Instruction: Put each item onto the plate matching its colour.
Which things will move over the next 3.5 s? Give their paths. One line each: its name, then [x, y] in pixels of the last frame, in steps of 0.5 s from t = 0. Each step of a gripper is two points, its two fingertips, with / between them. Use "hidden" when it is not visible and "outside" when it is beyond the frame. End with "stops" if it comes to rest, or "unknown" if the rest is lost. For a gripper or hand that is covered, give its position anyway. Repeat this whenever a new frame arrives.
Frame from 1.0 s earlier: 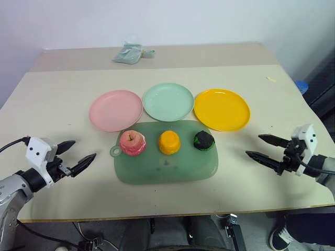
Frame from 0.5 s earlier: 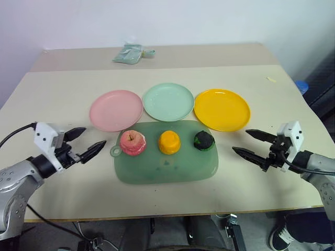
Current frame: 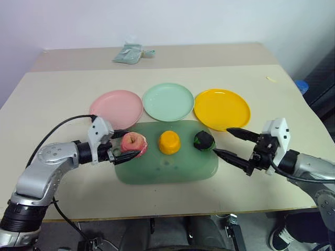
pink apple: [134, 144] [130, 129] [115, 108] [111, 105] [108, 104] stops
pink plate: [116, 110] [117, 109] [113, 105] stops
yellow-orange round item: [170, 142] [170, 142] [170, 142] [170, 142] [178, 135] [216, 109] [217, 114] [217, 114]
left gripper: [130, 132]/[141, 152] [125, 120]/[137, 132] [108, 114]/[124, 126] [103, 129]/[120, 144] [105, 140]/[122, 157] [120, 147]/[135, 167] [129, 153]/[141, 175] [126, 152]/[139, 173]
right gripper: [226, 129]/[213, 150] [219, 134]/[207, 156] [202, 131]/[189, 151] [183, 128]/[170, 147] [179, 124]/[167, 139] [213, 99]/[200, 108] [207, 112]/[195, 128] [200, 129]/[192, 138]

